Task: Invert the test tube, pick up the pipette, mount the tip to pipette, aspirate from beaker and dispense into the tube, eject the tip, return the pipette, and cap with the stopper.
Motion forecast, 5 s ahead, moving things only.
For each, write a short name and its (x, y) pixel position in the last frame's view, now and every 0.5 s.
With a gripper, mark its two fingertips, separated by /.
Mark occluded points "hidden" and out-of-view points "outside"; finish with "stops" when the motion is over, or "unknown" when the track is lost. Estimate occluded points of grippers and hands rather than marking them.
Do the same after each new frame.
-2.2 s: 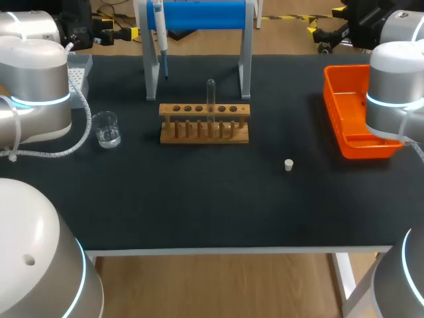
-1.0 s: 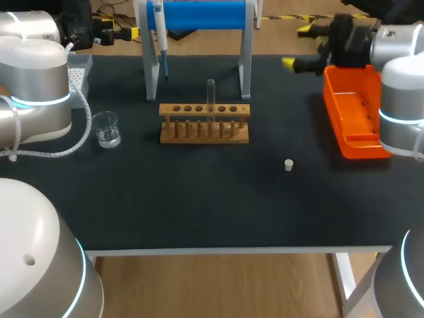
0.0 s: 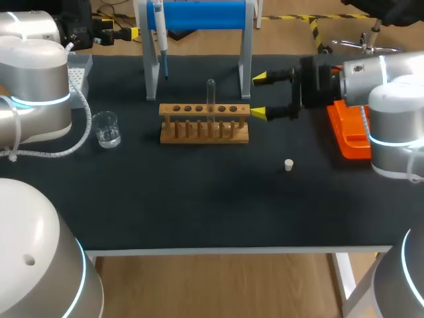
robot's left gripper: (114, 23)/(136, 30) (135, 39)/(154, 53) (154, 65)/(173, 85) (156, 80)/(175, 100) stops
robot's right gripper: (249, 111)/(250, 84) (249, 111)/(250, 84) (249, 111)/(250, 84) (249, 111)/(250, 84) (249, 111)/(250, 84) (244, 110)/(244, 82) (226, 103)/(225, 78) (216, 100)/(212, 76) (211, 103)/(206, 82) (205, 105)/(201, 83) (204, 99)/(202, 87)

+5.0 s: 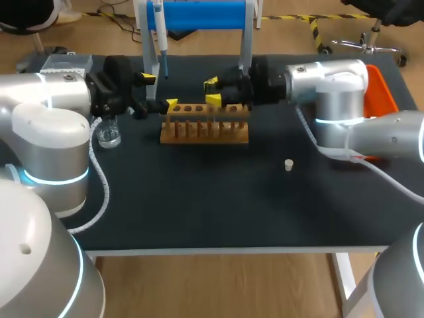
clear glass test tube: (211, 108) (210, 107) (210, 107) (210, 105) (209, 101) (209, 97) (210, 94) (216, 89) (223, 86) (224, 84) (226, 82)
robot's right gripper: (204, 99)/(202, 87) (202, 95)/(201, 89) (202, 95)/(201, 90) (201, 92)/(201, 88) (201, 89)/(200, 84) (200, 83)/(200, 78) (201, 79)/(201, 74) (206, 71)/(205, 66) (214, 69)/(213, 64) (214, 68)/(214, 63) (217, 52)/(217, 51)

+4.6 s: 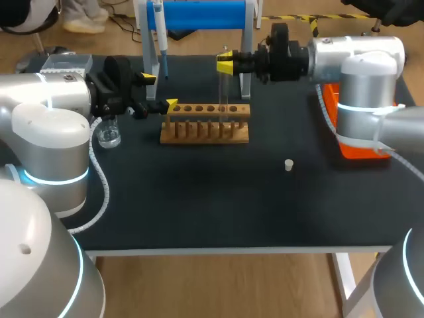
clear glass test tube: (224, 83) (226, 82) (227, 83) (235, 84) (240, 88) stops
robot's left gripper: (157, 80)/(175, 100) (157, 80)/(175, 100) (157, 80)/(175, 100) (157, 80)/(175, 100) (157, 80)/(175, 100) (157, 80)/(175, 100) (157, 80)/(175, 100) (172, 67)/(186, 97) (176, 69)/(181, 106) (176, 65)/(181, 105) (182, 67)/(188, 106)
robot's right gripper: (214, 65)/(214, 60) (217, 53)/(217, 53) (216, 55)/(216, 58) (222, 58)/(222, 64) (225, 62)/(225, 69) stops

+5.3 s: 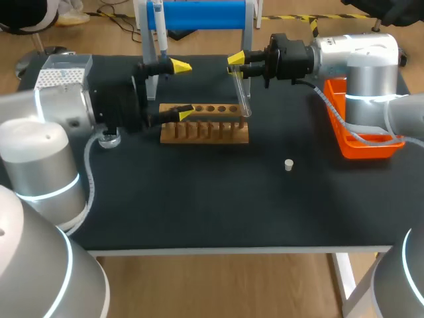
robot's left gripper: (190, 70)/(194, 106) (215, 83)/(213, 112) (233, 86)/(229, 115) (248, 89)/(245, 118) (253, 89)/(249, 118) (251, 86)/(248, 114) (252, 85)/(249, 112) (250, 86)/(247, 110) (250, 90)/(247, 107) (249, 96)/(249, 102) (249, 96)/(249, 102)

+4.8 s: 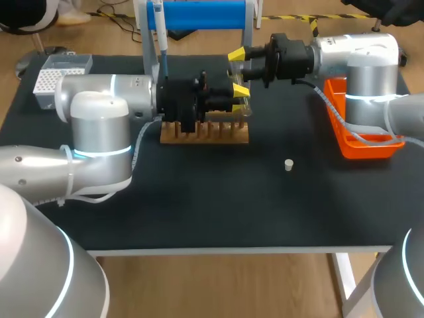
robot's right gripper: (226, 59)/(225, 72) (227, 51)/(226, 78) (255, 64)/(252, 76) (254, 72)/(254, 75) (263, 98)/(263, 85) (251, 106)/(254, 90) (248, 119)/(256, 100) (241, 128)/(252, 109) stops

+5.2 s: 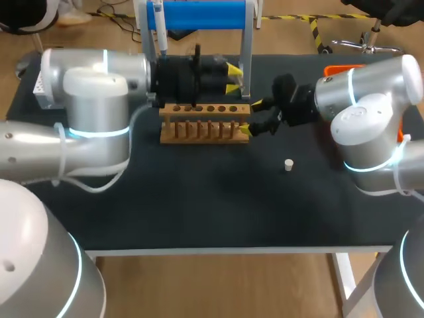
clear glass test tube: (235, 76) (233, 68) (230, 68) (221, 72) (217, 77) (216, 81) (211, 78) (211, 80) (210, 83) (211, 85) (211, 86)
robot's left gripper: (243, 75)/(242, 83) (240, 62)/(241, 70) (240, 62)/(241, 70) (229, 49)/(230, 55) (221, 53)/(223, 58) (222, 58)/(224, 63) (215, 53)/(218, 58) (215, 54)/(217, 59) (215, 59)/(216, 64) (214, 65)/(216, 70) (214, 72)/(215, 77)

